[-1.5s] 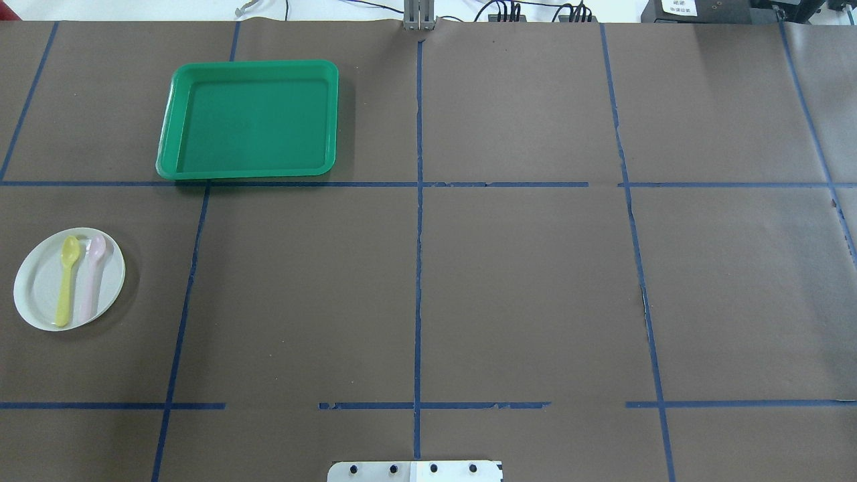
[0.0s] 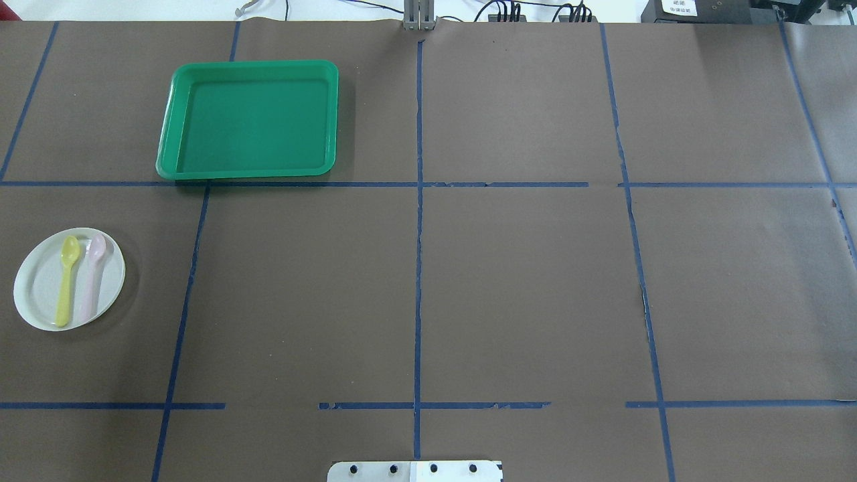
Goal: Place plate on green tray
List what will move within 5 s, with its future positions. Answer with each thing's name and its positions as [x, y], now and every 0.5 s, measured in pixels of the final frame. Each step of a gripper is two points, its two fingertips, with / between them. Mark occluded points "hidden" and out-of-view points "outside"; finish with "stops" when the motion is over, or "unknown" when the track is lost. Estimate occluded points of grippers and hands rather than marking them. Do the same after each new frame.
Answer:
white plate: [70, 278] [70, 278] [70, 278] [70, 278] [70, 278] [70, 278] [70, 278] [71, 272] [73, 269] [90, 256] [119, 234]
yellow spoon: [67, 278] [67, 278] [67, 278] [67, 278] [67, 278] [67, 278] [67, 278] [70, 271] [72, 268] [90, 255] [120, 233]
pink spoon: [92, 276] [92, 276] [92, 276] [92, 276] [92, 276] [92, 276] [92, 276] [88, 266] [89, 262] [109, 250] [139, 228]
black robot gripper: outside outside outside outside [8, 241]/[7, 249] [22, 250]/[19, 256] [37, 263]/[32, 268] [32, 269]/[28, 274] [29, 270]/[26, 275] [44, 255]/[42, 260] [70, 230]/[67, 236]

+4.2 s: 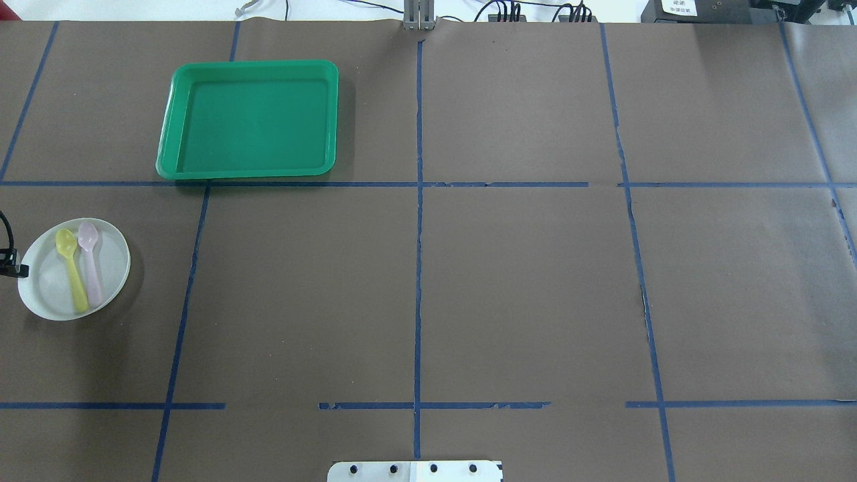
white plate: [74, 269] [102, 247] [131, 224] [160, 194] [190, 157] [220, 121] [239, 124] [248, 128] stops
yellow spoon: [72, 268] [102, 246] [133, 224] [163, 194] [193, 157] [223, 121] [241, 125] [250, 130] stops
pink spoon: [91, 262] [121, 240] [151, 219] [181, 189] [211, 154] [240, 118] [258, 122] [267, 127] stops
black robot gripper: [29, 269]/[27, 274] [55, 244]/[53, 250] [81, 220]/[78, 225] [110, 187]/[108, 192] [143, 147]/[140, 152] [176, 108]/[173, 112] [196, 111]/[194, 115] [207, 118]/[204, 122] [212, 119]/[209, 125] [148, 90]/[145, 97] [94, 67]/[91, 75]

